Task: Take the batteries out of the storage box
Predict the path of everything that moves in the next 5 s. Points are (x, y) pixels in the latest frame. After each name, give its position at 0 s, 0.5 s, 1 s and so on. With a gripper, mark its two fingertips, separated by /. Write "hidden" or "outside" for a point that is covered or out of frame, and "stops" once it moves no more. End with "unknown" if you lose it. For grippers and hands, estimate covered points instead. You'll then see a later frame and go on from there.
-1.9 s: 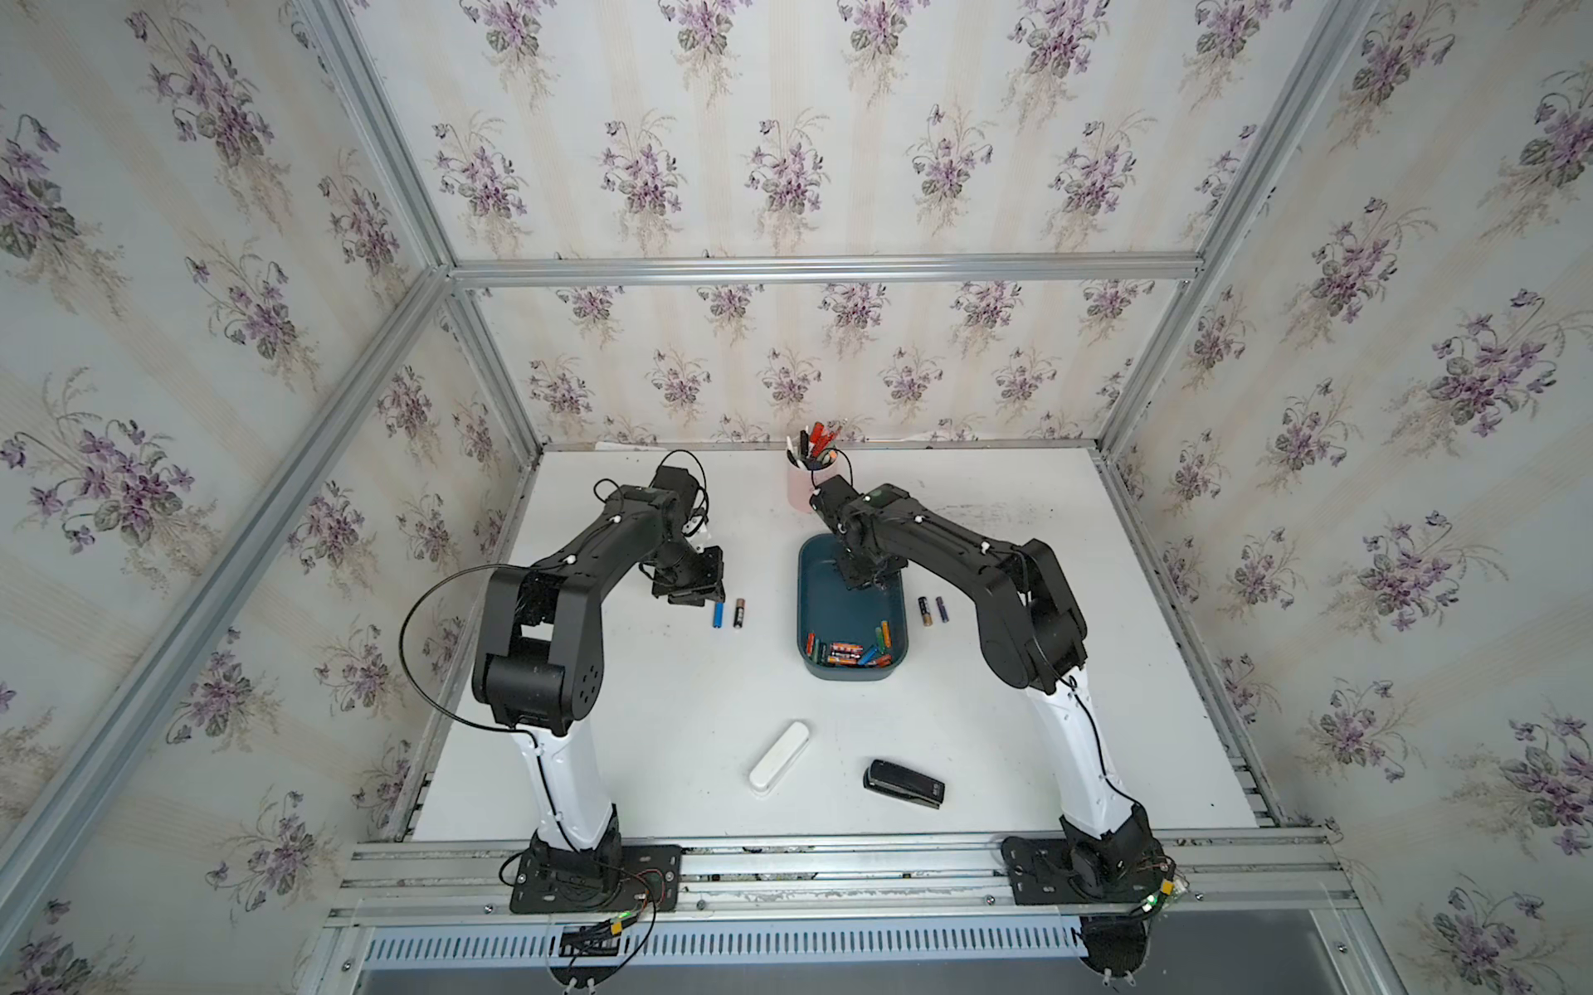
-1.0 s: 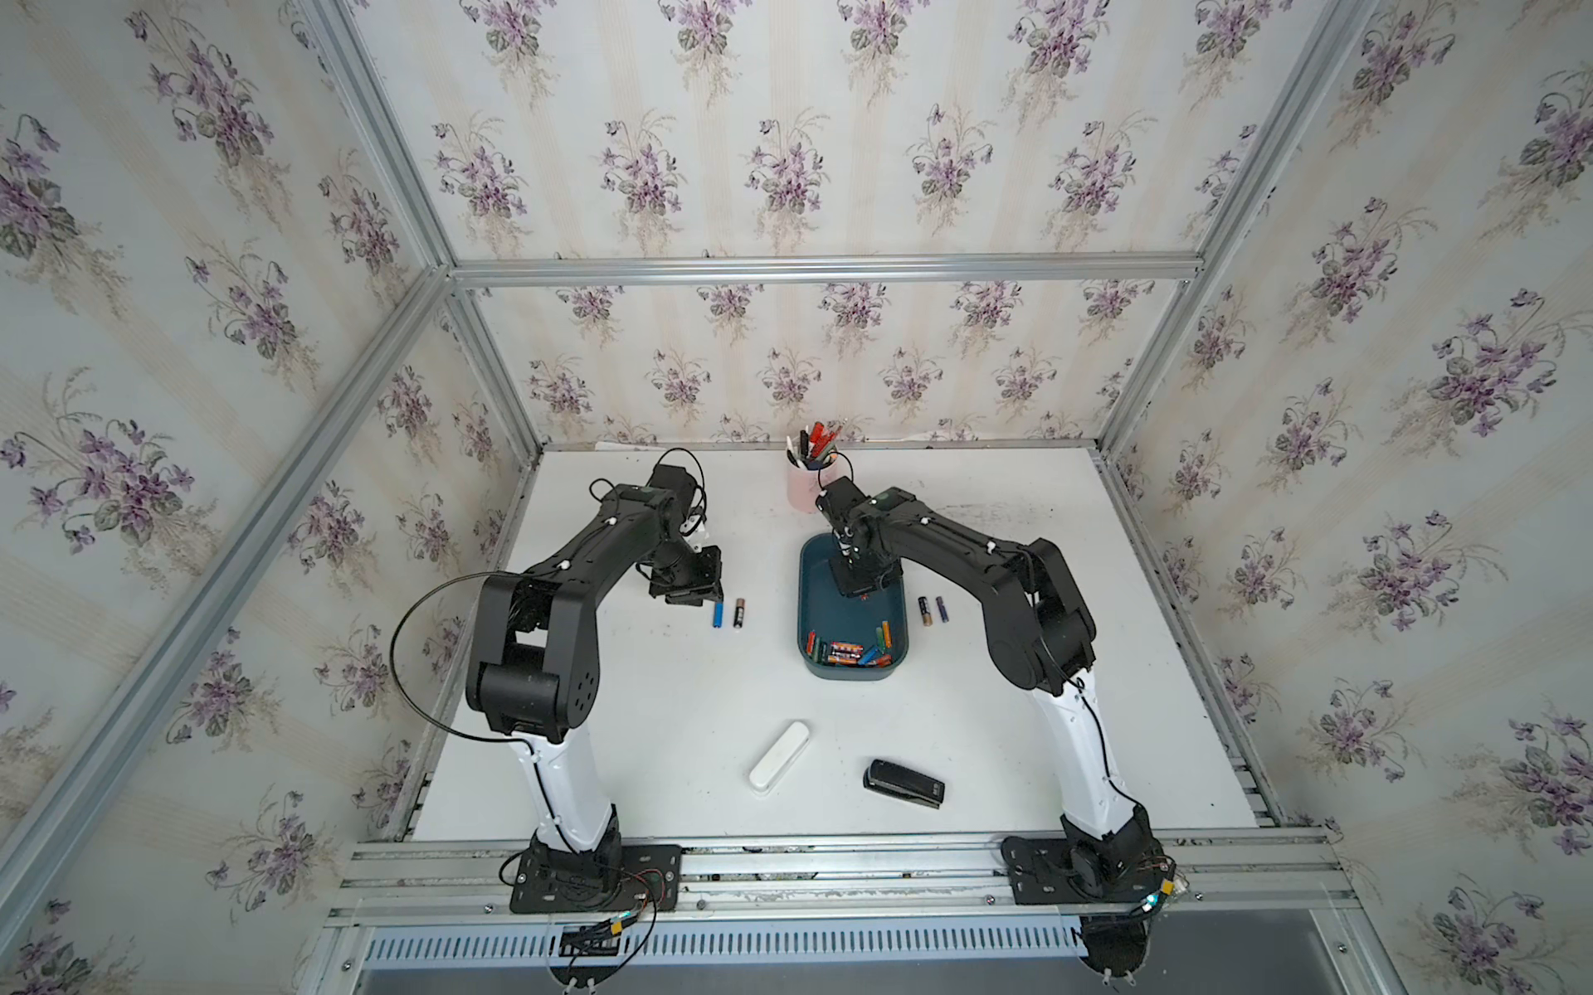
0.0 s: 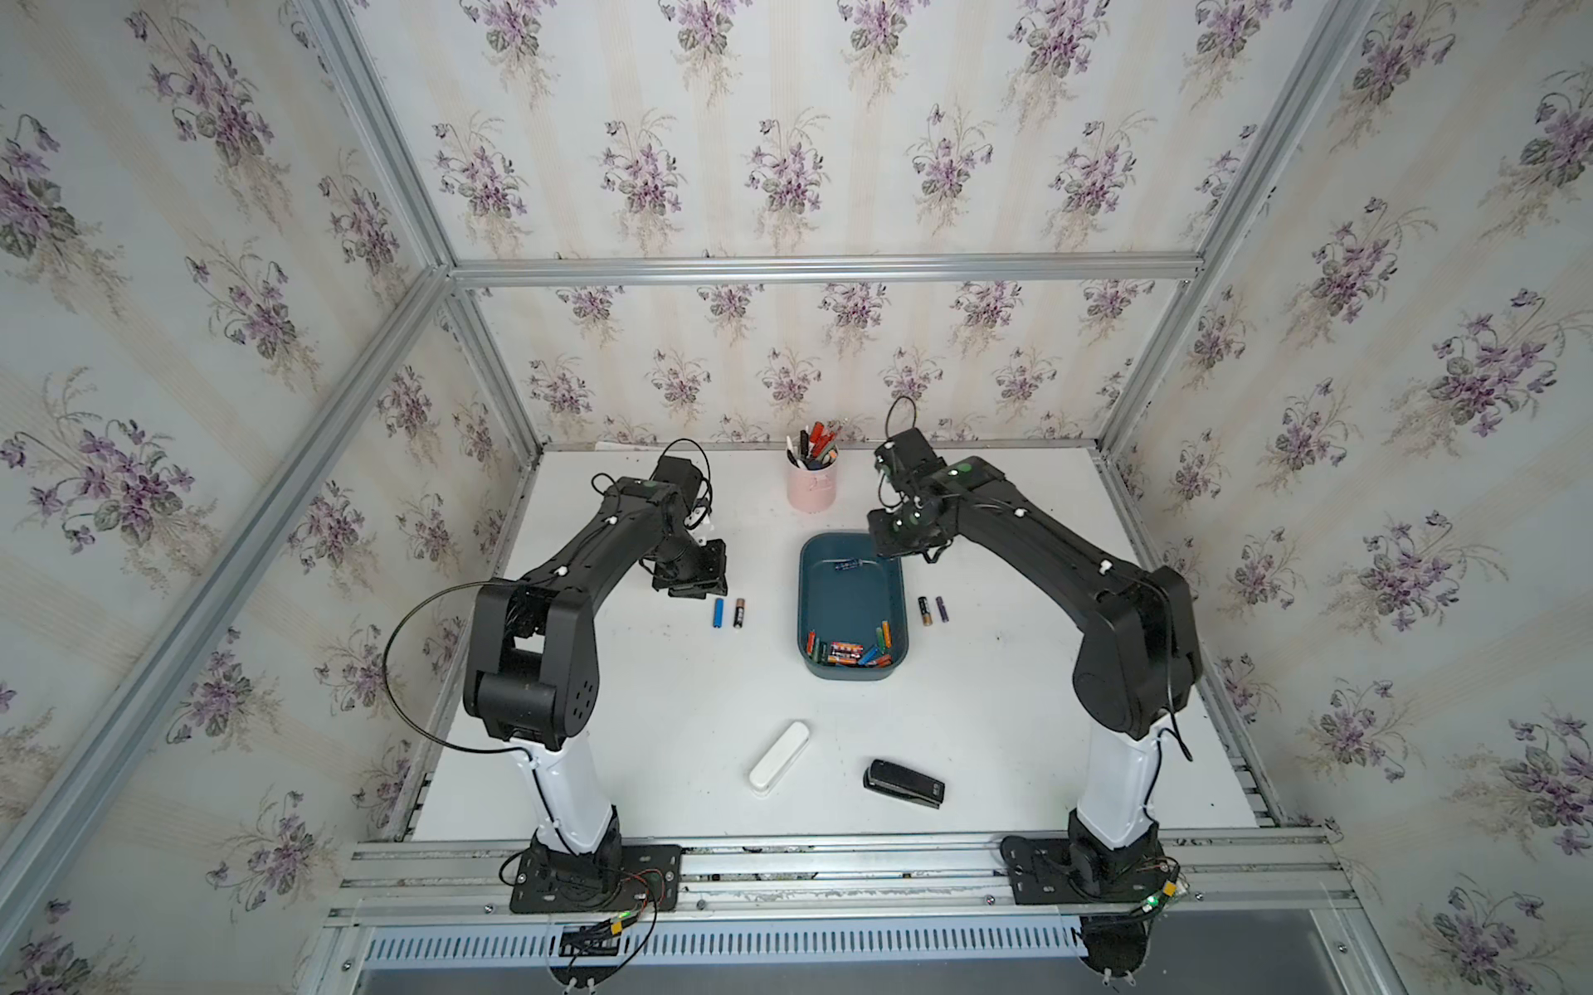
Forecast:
green battery: (874, 647) (874, 647) (874, 647) (874, 647) (874, 647) (874, 647) (874, 647) (871, 643) (859, 624) (825, 601) (777, 593)
robot's left gripper: (705, 595)/(725, 593) (710, 597)/(730, 595) (711, 599)/(731, 596) (713, 596)/(733, 593) (735, 571)/(757, 571) (834, 606)/(857, 611) (866, 631)/(888, 637) (867, 637)/(880, 642) (856, 627)/(862, 629) (846, 604)/(852, 606) (769, 584)/(775, 585)
robot's right gripper: (881, 546)/(891, 545) (961, 591)/(970, 590) (956, 602)/(965, 601) (956, 608)/(967, 607) (952, 591)/(967, 589) (948, 564)/(966, 563) (949, 568)/(967, 567) (950, 564)/(968, 564) (951, 560)/(968, 560) stops

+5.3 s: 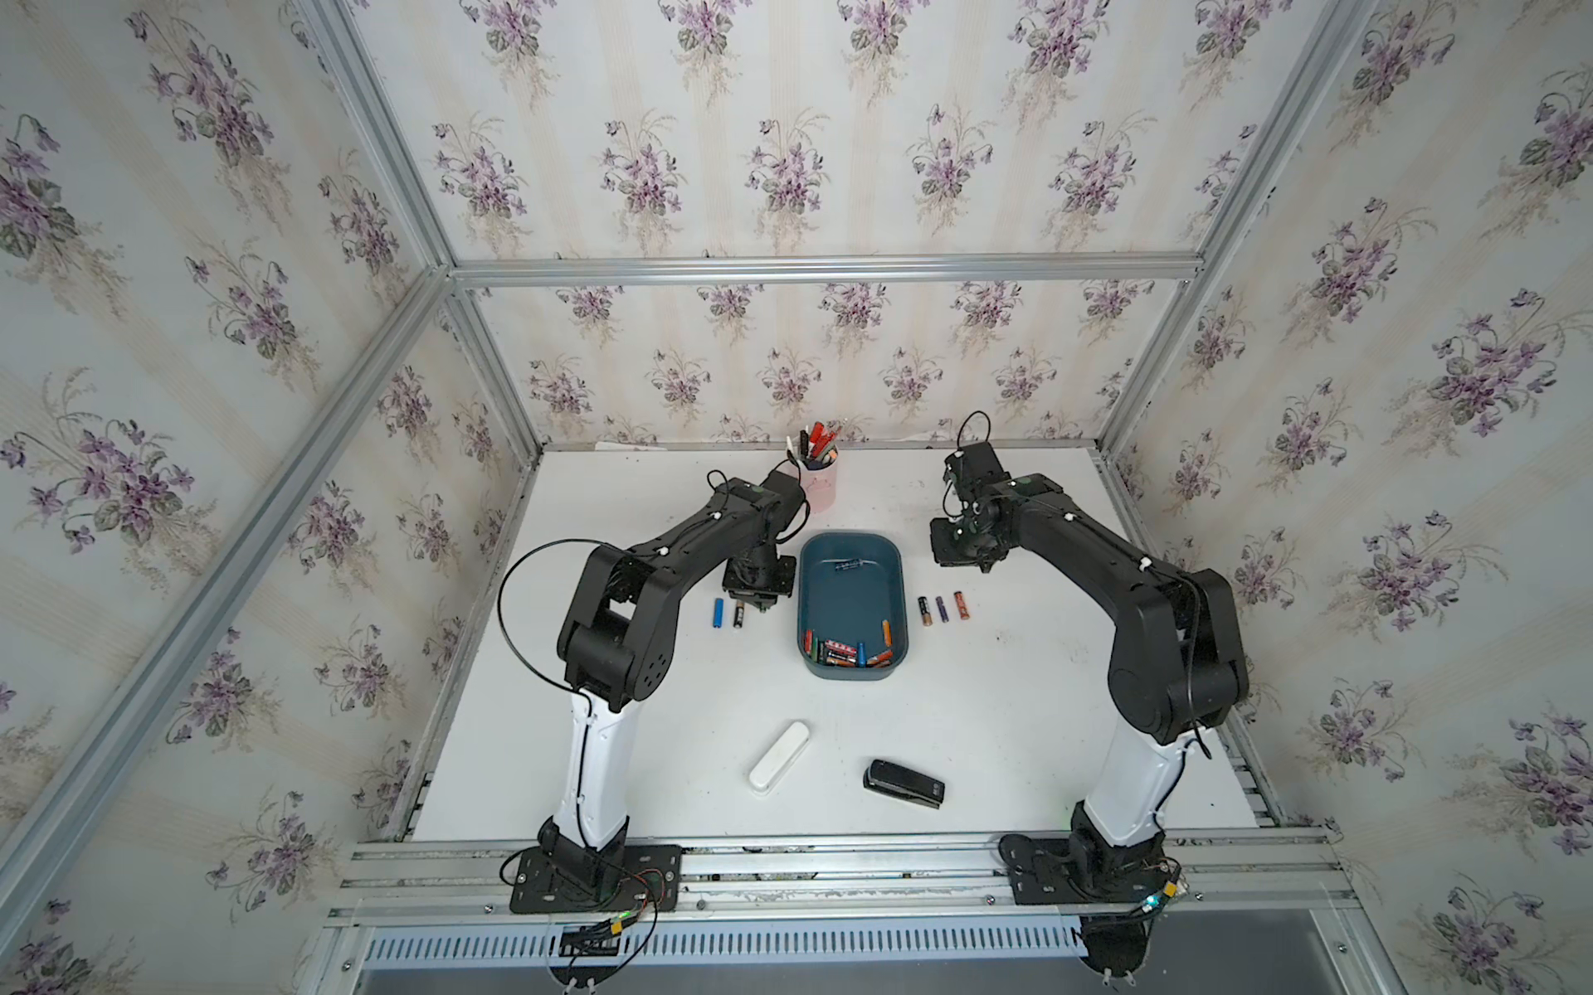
robot's right gripper: (939, 556)/(955, 556) (939, 557)/(956, 556) (939, 557)/(956, 556) (939, 557)/(956, 556) (937, 552)/(954, 551) (876, 573)/(893, 566) (871, 617)/(889, 609) (871, 628)/(888, 621) (871, 629)/(888, 622) (875, 636)/(892, 630) (858, 634)/(871, 631)

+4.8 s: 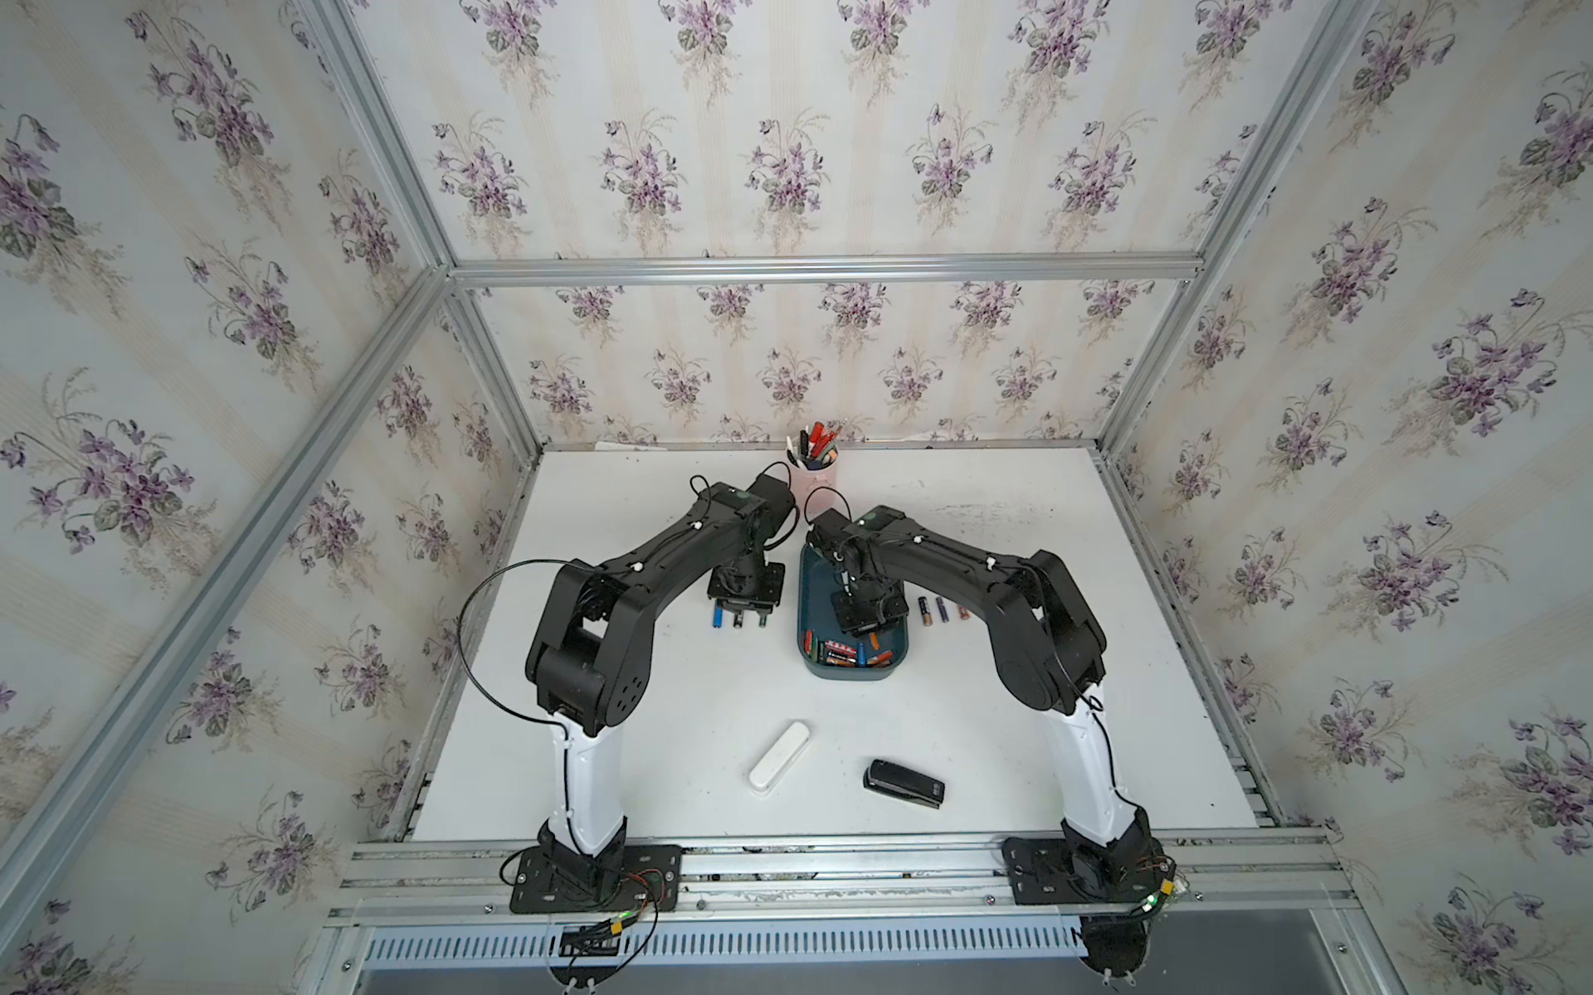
orange battery: (874, 637) (866, 639) (864, 629) (869, 590) (947, 593) (989, 602) stops
robot's left gripper: (741, 611)/(762, 614) (738, 612)/(759, 614) (738, 611)/(760, 613) (738, 611)/(759, 614) (737, 612)/(758, 615) (731, 613)/(753, 616) (732, 614)/(754, 617) (733, 610)/(757, 613) (743, 577)/(776, 581) (787, 570)/(817, 573) (798, 578)/(804, 579)
robot's right gripper: (864, 636)/(877, 632) (859, 637)/(871, 634) (856, 622)/(863, 620) (862, 583)/(870, 582) (938, 567)/(946, 567) (984, 599)/(993, 599) (975, 597)/(983, 597) (973, 597)/(986, 596) (967, 571)/(984, 571) stops

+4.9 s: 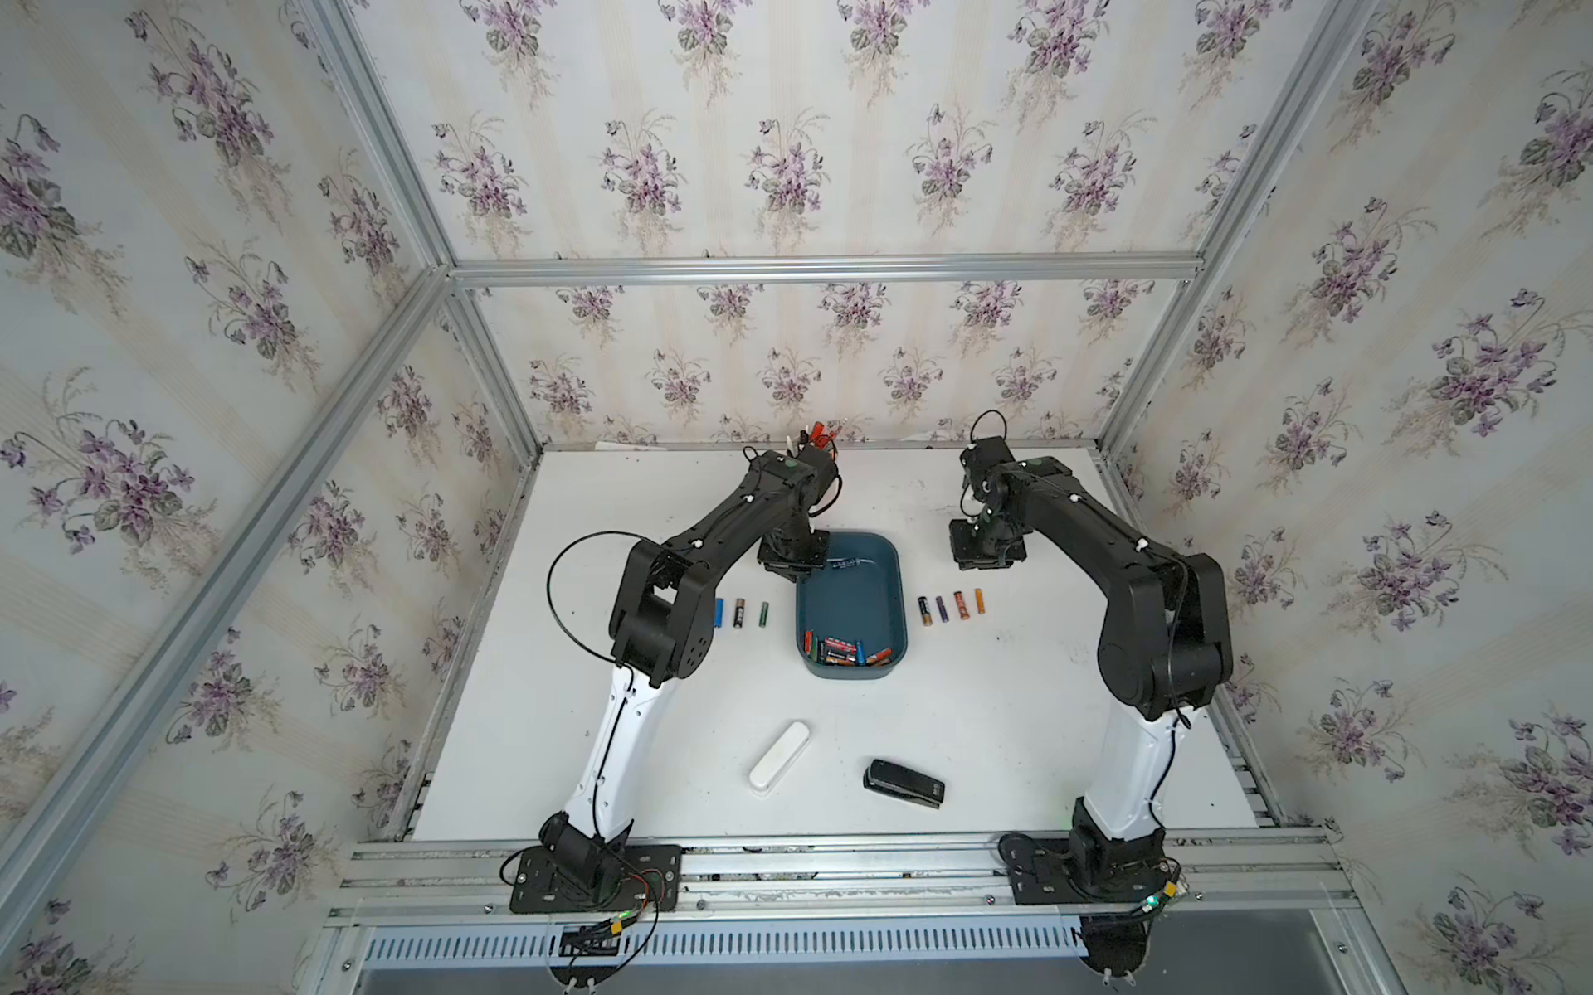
teal storage box: (851, 604) (841, 604) (821, 619) (864, 592) (851, 595) stops
blue battery: (866, 654) (846, 657) (821, 672) (861, 617) (824, 575) (824, 577) (826, 575) (826, 575) (826, 575) (826, 575) hidden
robot's left gripper: (797, 579)/(804, 580) (800, 567)/(803, 568) (783, 576)/(786, 576) (821, 578)/(824, 576) (804, 571)/(807, 570) (801, 576)/(804, 576) (794, 566)/(813, 562) (751, 566)/(773, 562) (735, 592)/(758, 589) (722, 609)/(744, 607) (717, 609)/(739, 606)
robot's right gripper: (962, 566)/(980, 566) (959, 568)/(977, 568) (950, 569)/(968, 570) (962, 539)/(979, 540) (965, 536)/(982, 538) (971, 538)/(989, 540) (961, 538)/(979, 538) (888, 547)/(906, 544) (843, 572)/(859, 566) (819, 583)/(834, 573) (815, 588)/(829, 578)

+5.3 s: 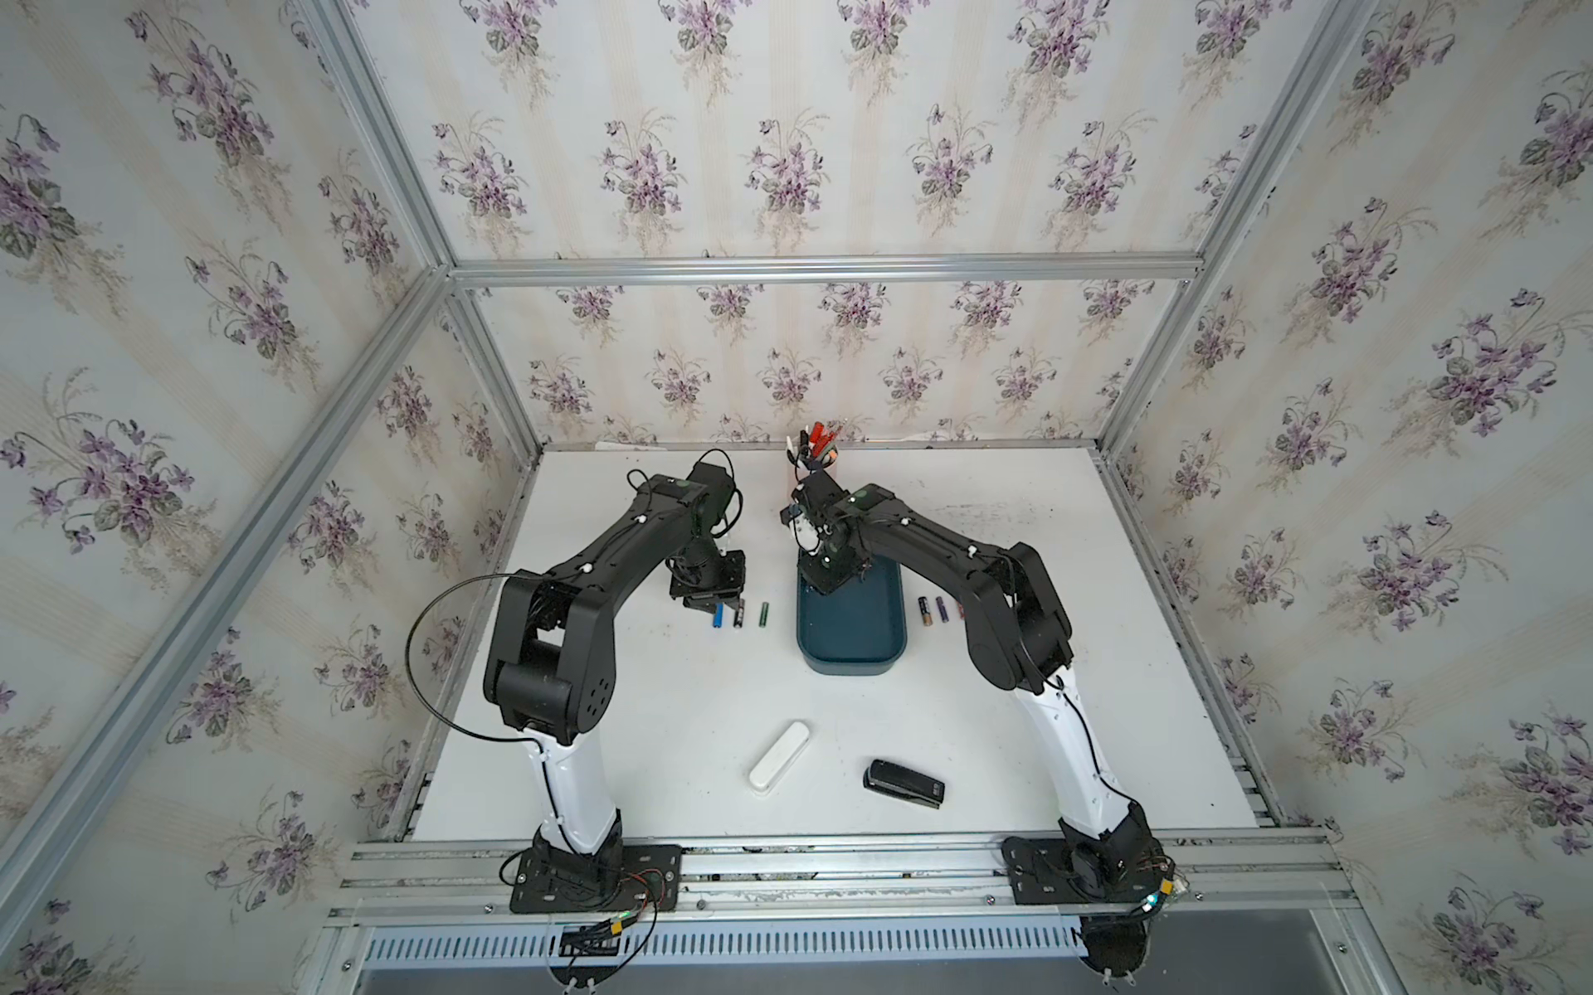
robot's right gripper: (815, 588)/(828, 579) (821, 595)/(833, 586) (824, 601)/(834, 593) (829, 596)/(836, 591) (822, 598)/(835, 590) (818, 599)/(829, 592) (825, 602)/(832, 598) (838, 604)/(845, 601) (849, 591)/(857, 587) (927, 559)/(935, 557) (990, 588)/(999, 587)

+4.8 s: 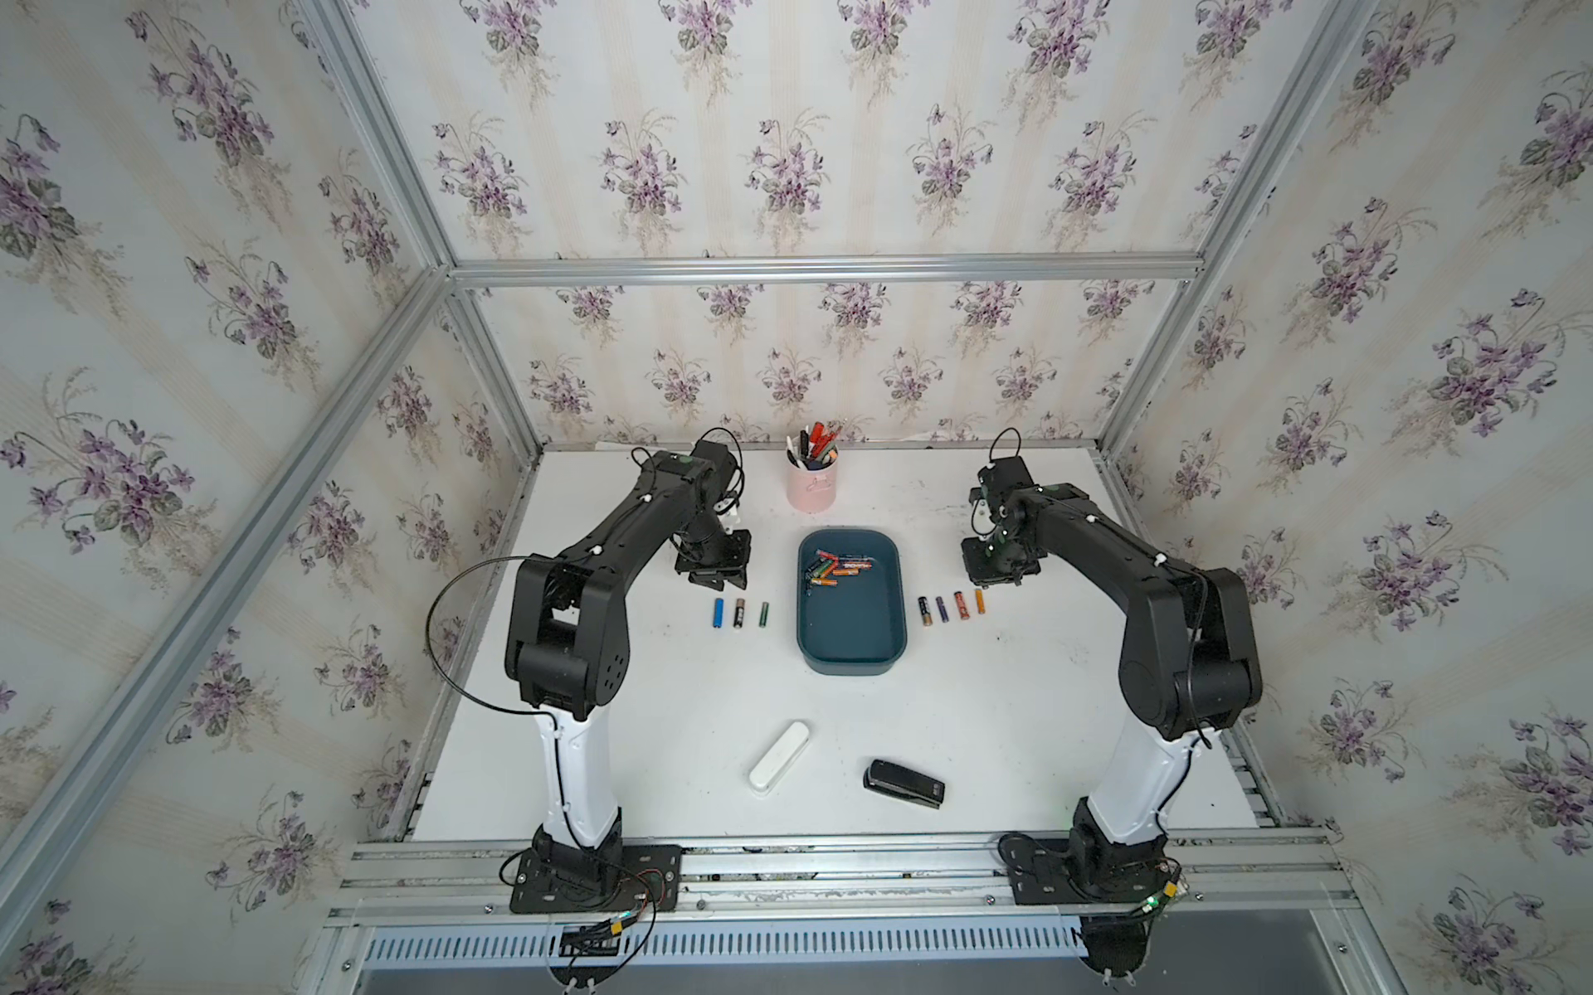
robot's left gripper: (723, 587)/(744, 586) (722, 589)/(743, 588) (722, 589)/(743, 588) (722, 587)/(744, 586) (740, 561)/(764, 563) (809, 557)/(832, 567) (821, 557)/(840, 568) (820, 565)/(837, 575) (826, 568)/(832, 572) (832, 559)/(836, 562) (808, 565)/(813, 567)
robot's right gripper: (976, 578)/(984, 577) (994, 598)/(1002, 597) (993, 602)/(1002, 601) (991, 598)/(1004, 597) (989, 563)/(1004, 561) (980, 544)/(996, 542) (977, 548)/(993, 546) (976, 551)/(992, 549) (977, 551)/(992, 549) (976, 551)/(991, 549) (959, 559)/(974, 556)

